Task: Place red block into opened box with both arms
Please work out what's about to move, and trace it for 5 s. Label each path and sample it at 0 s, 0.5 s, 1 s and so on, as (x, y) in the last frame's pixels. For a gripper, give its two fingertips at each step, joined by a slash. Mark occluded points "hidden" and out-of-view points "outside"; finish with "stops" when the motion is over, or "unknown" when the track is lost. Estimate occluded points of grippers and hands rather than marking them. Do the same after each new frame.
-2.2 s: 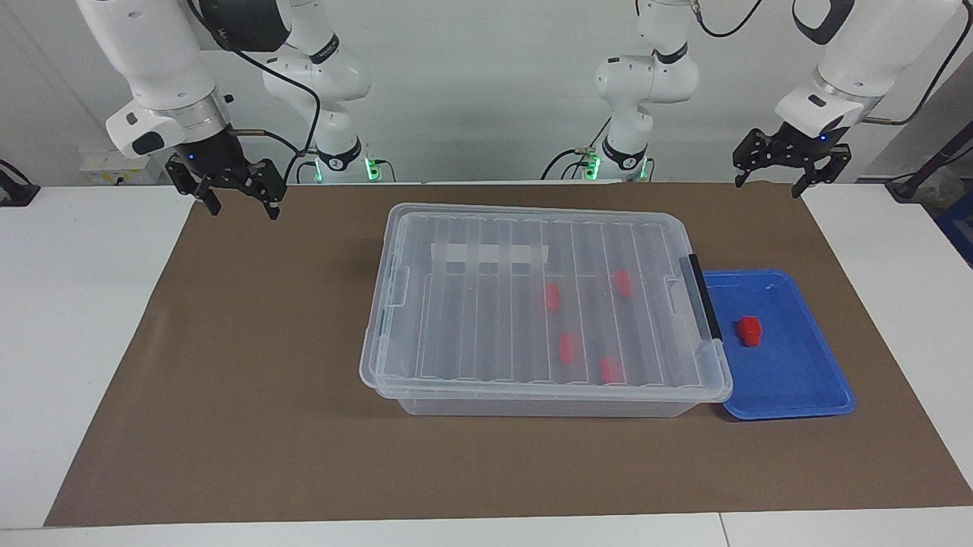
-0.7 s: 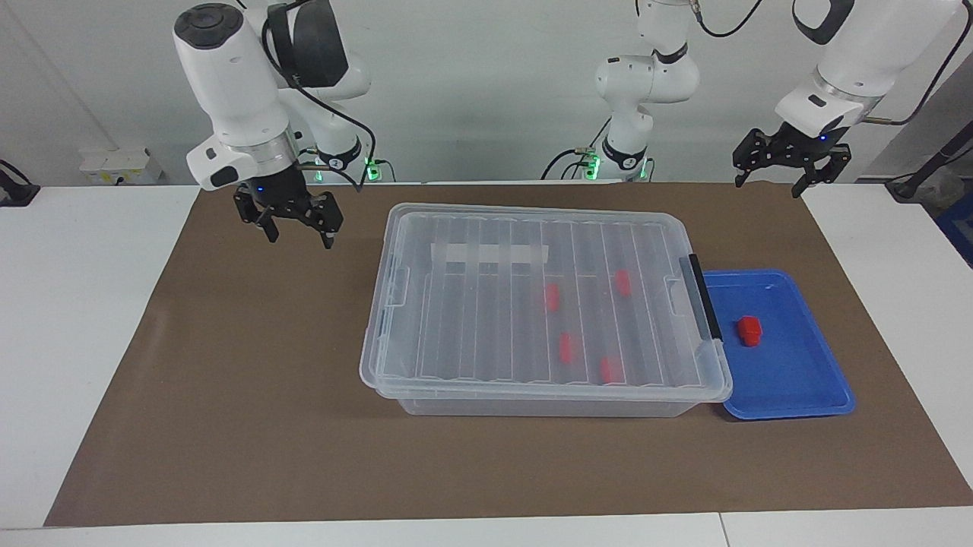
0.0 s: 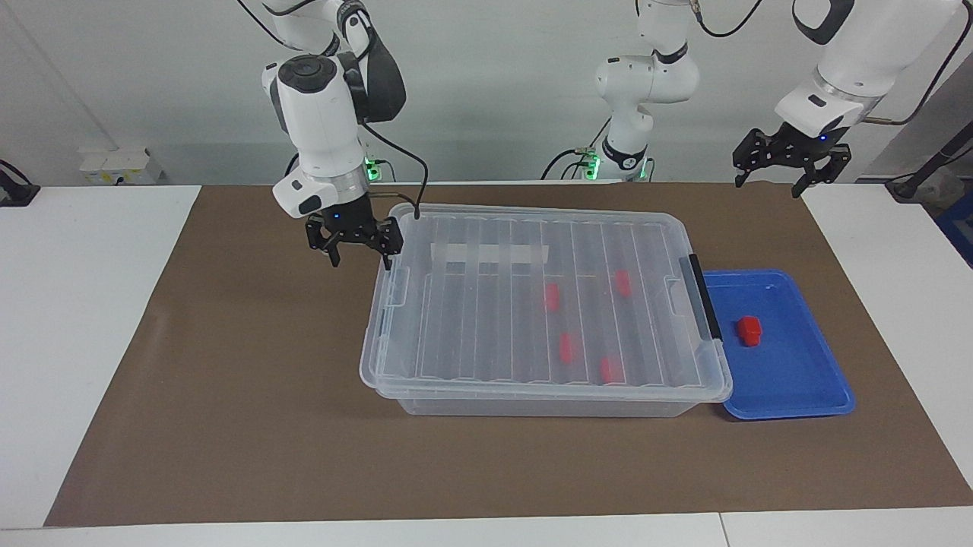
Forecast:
clear plastic box lid: (540, 295) (539, 295) (533, 293) (502, 293) (474, 293) (446, 292) (430, 292) (414, 291) (404, 290) stops
robot's left gripper: (743, 183)/(795, 192) (743, 183)/(795, 192) (743, 183)/(795, 192) (742, 183)/(795, 192) (742, 183)/(795, 192) (751, 183)/(803, 191) (759, 184)/(812, 191) (761, 186)/(814, 192) (762, 186)/(815, 193) (770, 230)/(821, 233) (767, 284)/(814, 284)
robot's right gripper: (338, 263)/(386, 266) (355, 270)/(401, 274) (334, 273)/(381, 278) (300, 281)/(349, 280) (274, 284)/(324, 281) (242, 286)/(293, 282) (231, 286)/(282, 283) (208, 285)/(260, 282) (199, 283)/(252, 280) (205, 247)/(262, 248) (214, 230)/(271, 230)

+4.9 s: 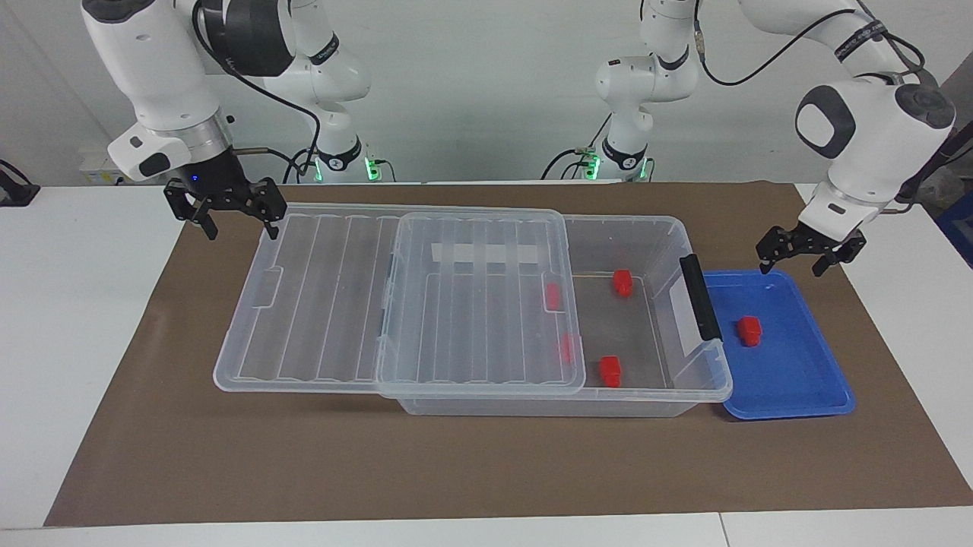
red block: (750, 330) (750, 330) (750, 330) (750, 330) (756, 331) (761, 323) (770, 289) (703, 281) (647, 295) (626, 313) (612, 326)
robot's left gripper: (768, 271)/(817, 272) (751, 305)/(793, 302) (744, 318)/(784, 314) (738, 327)/(780, 326) (746, 332)/(764, 332) (749, 323)/(764, 323) (765, 282)/(781, 281) (689, 275)/(706, 272) (622, 303)/(637, 299) (615, 314)/(629, 310) (601, 330)/(615, 327)
robot's right gripper: (216, 235)/(272, 236) (209, 225)/(266, 226) (210, 210)/(266, 211) stops

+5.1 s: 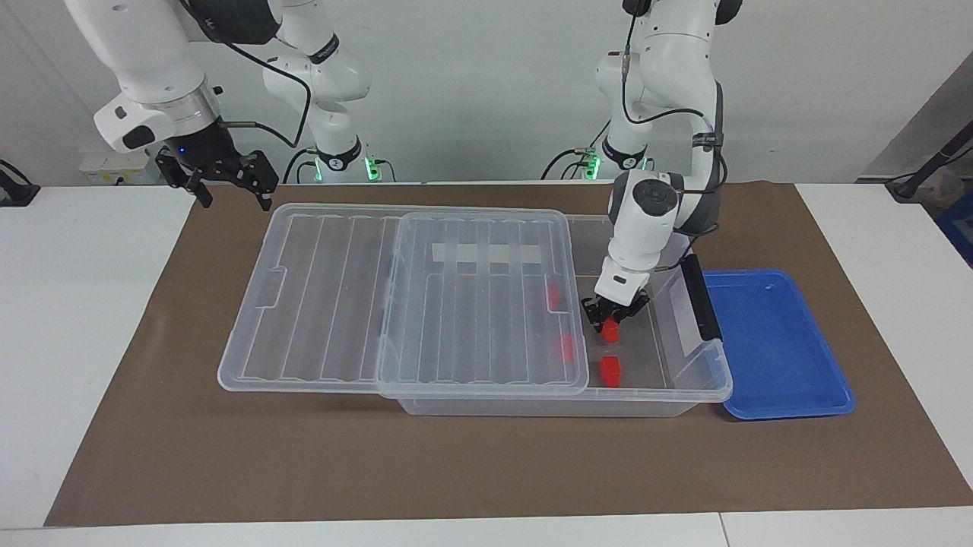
clear plastic box lid: (407, 290) (407, 290) (407, 290) (407, 290) (407, 290) (417, 290) (459, 290) (503, 291) (533, 293) (541, 295) (541, 295)
robot's left gripper: (599, 331)/(612, 328) (598, 331)/(612, 329) (598, 330)/(614, 328) (598, 322)/(631, 315) (631, 283)/(674, 274) (753, 216)/(802, 214) (766, 211)/(814, 210) (783, 218)/(830, 215) (777, 220)/(823, 216) stops
robot's right gripper: (210, 203)/(265, 206) (207, 203)/(262, 207) (201, 223)/(236, 226) (216, 255)/(217, 255) (222, 276)/(222, 276) (245, 288)/(246, 288) (291, 287)/(291, 287) (353, 277)/(354, 277) (369, 273)/(369, 273) (375, 273)/(375, 273) (352, 264)/(352, 264)

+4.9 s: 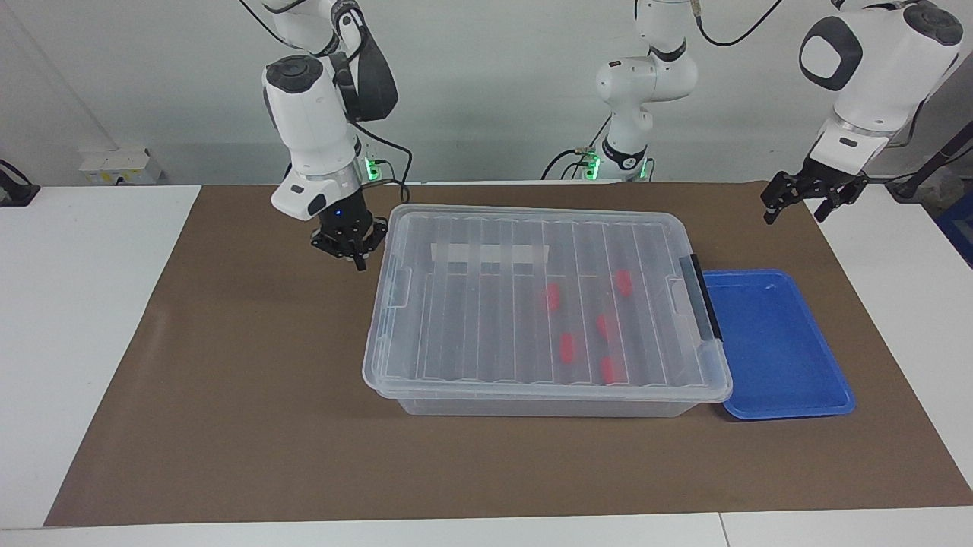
robot's right gripper: (360, 267)/(360, 267) (283, 249)/(312, 249) (229, 215)/(284, 217) (195, 205)/(249, 212) (200, 203)/(253, 209) (207, 201)/(261, 206) stops

